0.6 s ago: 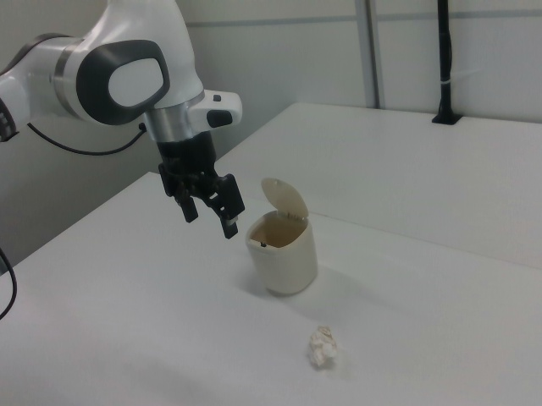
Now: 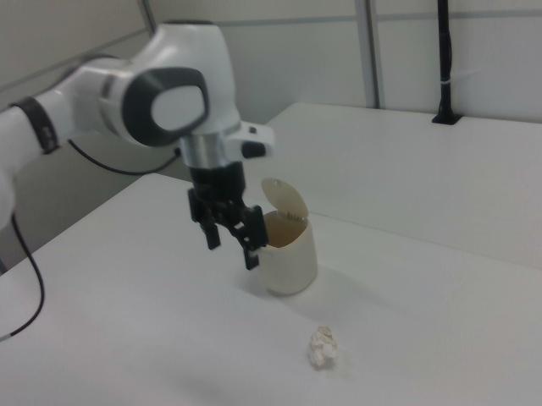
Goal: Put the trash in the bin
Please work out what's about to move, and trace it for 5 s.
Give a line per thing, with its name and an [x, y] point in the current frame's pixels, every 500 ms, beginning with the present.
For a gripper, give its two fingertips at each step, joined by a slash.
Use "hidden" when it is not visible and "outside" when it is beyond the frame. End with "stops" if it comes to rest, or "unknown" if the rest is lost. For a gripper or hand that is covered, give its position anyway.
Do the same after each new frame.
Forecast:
crumpled white paper ball: [323, 347] [323, 347] [323, 347] [323, 347] [323, 348] [303, 312] [272, 257] hidden hidden hidden hidden
gripper: [251, 265]/[217, 247] [298, 311]/[264, 291] [333, 357]/[301, 335] [339, 364]/[307, 342] [343, 362]/[312, 342] [337, 359]/[319, 347] [296, 281]/[276, 268] [278, 207]/[256, 200] [287, 208]/[258, 198] [280, 233]/[247, 222] [250, 254]/[214, 248]

